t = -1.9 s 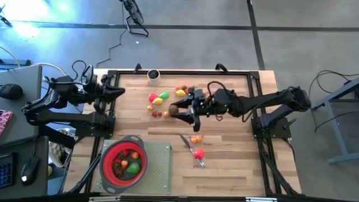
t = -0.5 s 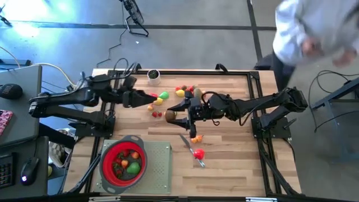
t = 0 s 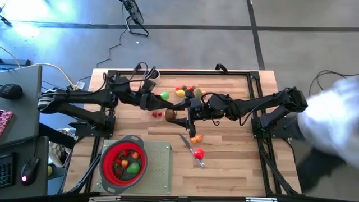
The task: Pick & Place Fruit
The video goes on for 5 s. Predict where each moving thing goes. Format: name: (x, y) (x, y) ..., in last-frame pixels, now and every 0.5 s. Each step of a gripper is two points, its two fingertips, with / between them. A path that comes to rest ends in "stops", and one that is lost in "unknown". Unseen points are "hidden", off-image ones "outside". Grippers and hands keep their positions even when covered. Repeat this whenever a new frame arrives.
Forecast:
kiwi half: (170, 115) (170, 112) (171, 109) (171, 107) (171, 106) (171, 106) (170, 106) (168, 106) (164, 111) (149, 116) (131, 131)
robot's left gripper: (174, 105)/(170, 106) (177, 108)/(174, 109) (178, 107)/(175, 108) (178, 106)/(176, 107) (178, 106)/(176, 107) (178, 106)/(177, 107) (178, 106)/(176, 107) (176, 105)/(173, 107) (174, 114)/(168, 115) (158, 118)/(149, 123) (140, 129)/(133, 136)
robot's right gripper: (168, 119)/(168, 110) (168, 115)/(169, 105) (168, 112)/(169, 103) (168, 111)/(170, 101) (168, 110)/(170, 100) (168, 110)/(170, 100) (168, 113)/(170, 100) (177, 116)/(178, 98) (190, 110)/(192, 92) (190, 108)/(193, 91) (190, 100)/(196, 85)

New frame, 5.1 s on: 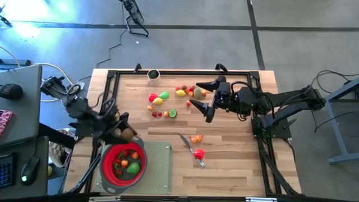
kiwi half: (127, 135) (121, 152) (121, 158) (121, 161) (123, 164) (125, 167) stops
robot's left gripper: (136, 136)/(129, 143) (127, 155)/(121, 163) (130, 153)/(127, 164) (129, 158)/(127, 169) (129, 155)/(126, 171) (131, 148)/(129, 160) (124, 123)/(122, 130) (124, 117)/(124, 118) (132, 114)/(132, 114) (142, 113)/(142, 113) (142, 112)/(142, 112)
robot's right gripper: (190, 100)/(196, 85) (188, 99)/(195, 86) (187, 99)/(195, 85) (187, 99)/(195, 85) (188, 98)/(195, 84) (188, 99)/(195, 85) (188, 103)/(195, 88) (189, 102)/(195, 90) (191, 107)/(196, 98) (195, 123)/(198, 118) (197, 141)/(199, 138)

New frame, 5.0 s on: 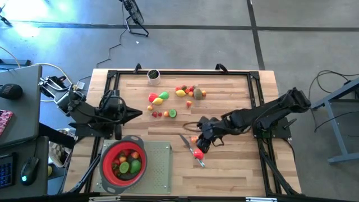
robot's right gripper: (197, 141)/(199, 138) (200, 154)/(201, 152) (202, 158)/(202, 157) (198, 158)/(199, 154) (193, 157)/(192, 142) (200, 159)/(194, 144) (202, 159)/(194, 148) (204, 159)/(196, 148) (203, 159)/(196, 148) (203, 157)/(198, 150) (200, 155)/(197, 149)

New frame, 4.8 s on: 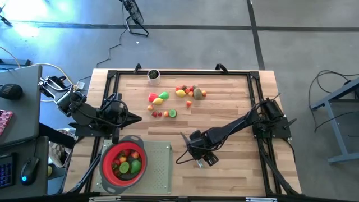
robot's right gripper: (202, 156)/(198, 149) (202, 151)/(198, 146) (204, 149)/(202, 144) (205, 149)/(203, 144) (201, 153)/(197, 144) (200, 155)/(196, 145) (203, 153)/(197, 144) (206, 152)/(198, 143) (207, 149)/(200, 141) (205, 150)/(199, 142) (203, 151)/(198, 143)

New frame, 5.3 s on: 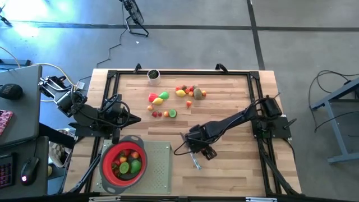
red apple half: hidden (197, 144) (190, 132) (188, 128) (188, 130) (188, 131) (190, 134) (192, 137) (189, 141) (186, 143) (186, 143)
robot's left gripper: (141, 120)/(141, 120) (141, 119)/(141, 119) (141, 119)/(141, 119) (152, 127)/(152, 127) (164, 120)/(164, 120) (173, 125)/(173, 125) (180, 122)/(178, 132) (188, 126)/(183, 140) (189, 136)/(183, 150) (189, 137)/(184, 150) (188, 139)/(185, 148)
robot's right gripper: (202, 151)/(198, 143) (199, 147)/(195, 138) (188, 136)/(187, 126) (188, 133)/(186, 124) (190, 137)/(187, 128) (190, 137)/(187, 128) (191, 138)/(187, 130) (194, 143)/(191, 135) (189, 148)/(187, 140) (187, 149)/(184, 141) (187, 148)/(184, 141)

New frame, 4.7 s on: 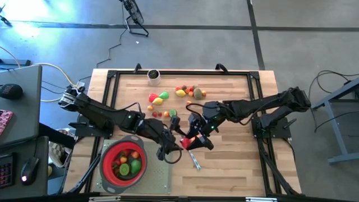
red apple half: (186, 143) (186, 143) (185, 143) (185, 143) (185, 144) (180, 142) (175, 141) (170, 141) (166, 146) (164, 147) (147, 152)
robot's left gripper: (189, 138)/(184, 149) (189, 140)/(186, 148) (189, 140)/(186, 148) (189, 142)/(186, 147) (189, 142)/(186, 148) (188, 142)/(186, 148) (180, 136)/(178, 143) (167, 145)/(165, 150) (163, 147)/(164, 151) (163, 144)/(165, 147) (145, 150)/(147, 153)
robot's right gripper: (187, 149)/(184, 141) (186, 148)/(184, 141) (186, 148)/(184, 140) (187, 148)/(184, 141) (186, 148)/(183, 140) (191, 143)/(188, 136) (195, 127)/(191, 121) (191, 116)/(190, 110) (189, 119)/(188, 111) stops

